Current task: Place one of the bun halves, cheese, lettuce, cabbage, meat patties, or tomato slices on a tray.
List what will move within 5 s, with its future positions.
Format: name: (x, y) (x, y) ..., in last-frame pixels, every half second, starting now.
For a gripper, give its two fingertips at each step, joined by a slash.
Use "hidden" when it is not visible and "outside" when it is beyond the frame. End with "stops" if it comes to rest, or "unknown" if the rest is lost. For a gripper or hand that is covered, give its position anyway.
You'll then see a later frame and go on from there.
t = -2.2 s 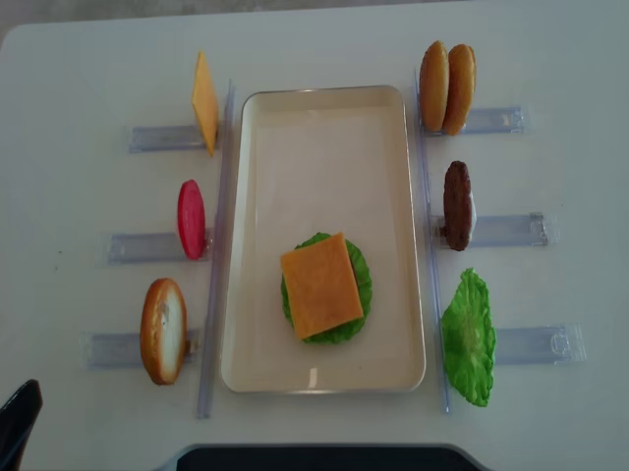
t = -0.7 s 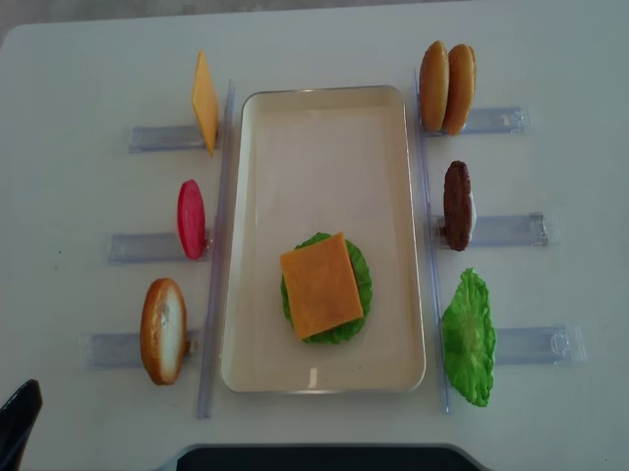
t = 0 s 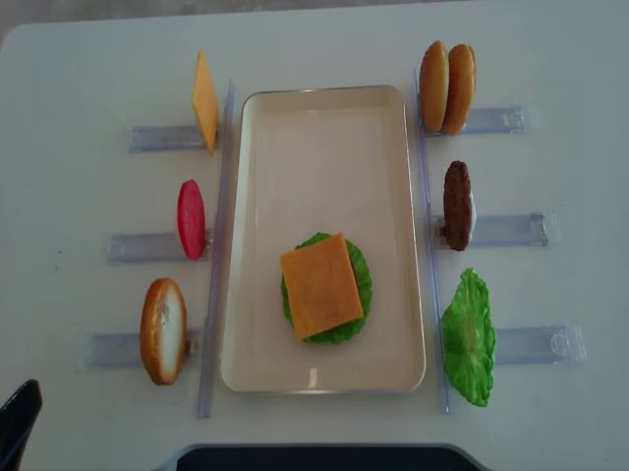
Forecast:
left gripper: (33, 381)/(40, 400) (33, 381)/(40, 400) (33, 381)/(40, 400) (33, 381)/(40, 400) (33, 381)/(40, 400) (33, 381)/(40, 400) (33, 380)/(40, 400) (30, 379)/(37, 400) (24, 378)/(32, 398) (17, 377)/(25, 397) (11, 375)/(19, 394)
right gripper: outside outside outside outside (567, 31)/(609, 25) (453, 63)/(528, 51) (421, 61)/(489, 51) (401, 61)/(465, 54) (395, 66)/(457, 58) (395, 70)/(456, 62) (394, 85)/(453, 77)

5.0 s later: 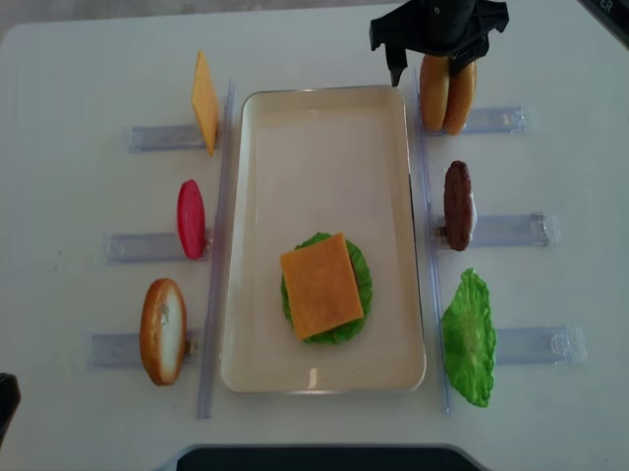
sesame top bun: (434, 86) (434, 86) (433, 85) (429, 73) (434, 28) (449, 3) (495, 49) (544, 135) (571, 217) (541, 248) (424, 205)
right gripper: (394, 85)/(453, 77) (398, 88)/(451, 78) (418, 81)/(448, 73) (419, 67)/(442, 60) outside outside (516, 69)/(544, 62) (534, 116)/(559, 116) (560, 191)/(581, 200) (539, 227)/(555, 234) (432, 185)/(448, 196)

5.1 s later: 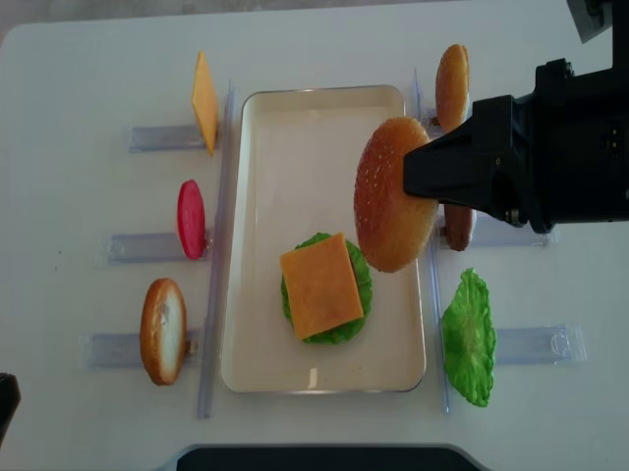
sesame top bun: (396, 194) (364, 202) (328, 228) (315, 230) (325, 258) (309, 260) (313, 265) (317, 268) (318, 270) (313, 277) (308, 278)
right gripper: (406, 175)/(423, 186) (374, 180)/(391, 191) (335, 208)/(352, 217) (320, 212)/(337, 221) (331, 240)/(347, 247) (317, 243)/(332, 249) (320, 246)/(335, 253) (323, 249)/(338, 256) (323, 251)/(338, 258) (318, 256)/(333, 264) (314, 257)/(329, 265)

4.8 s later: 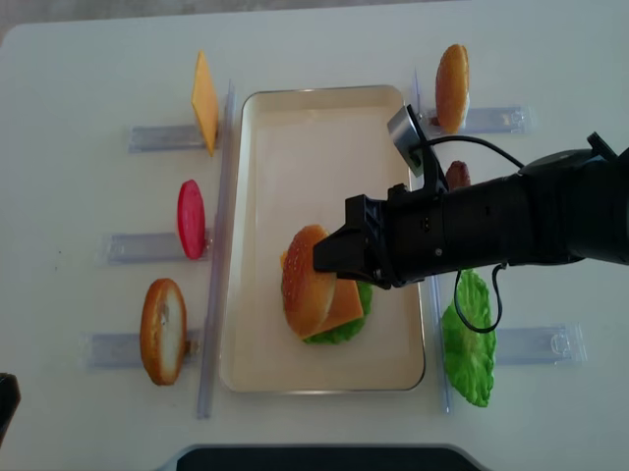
sesame top bun: (309, 281) (307, 276) (307, 273) (307, 273) (316, 283) (323, 285) (326, 282) stops
right gripper: (314, 259)/(329, 267) (313, 256)/(328, 264) (313, 253)/(327, 261) (312, 254)/(327, 262) (304, 256)/(336, 272) (306, 258)/(346, 274) (314, 259)/(354, 269) (333, 257)/(381, 257) (376, 191)/(430, 177) (412, 37)/(476, 19) outside

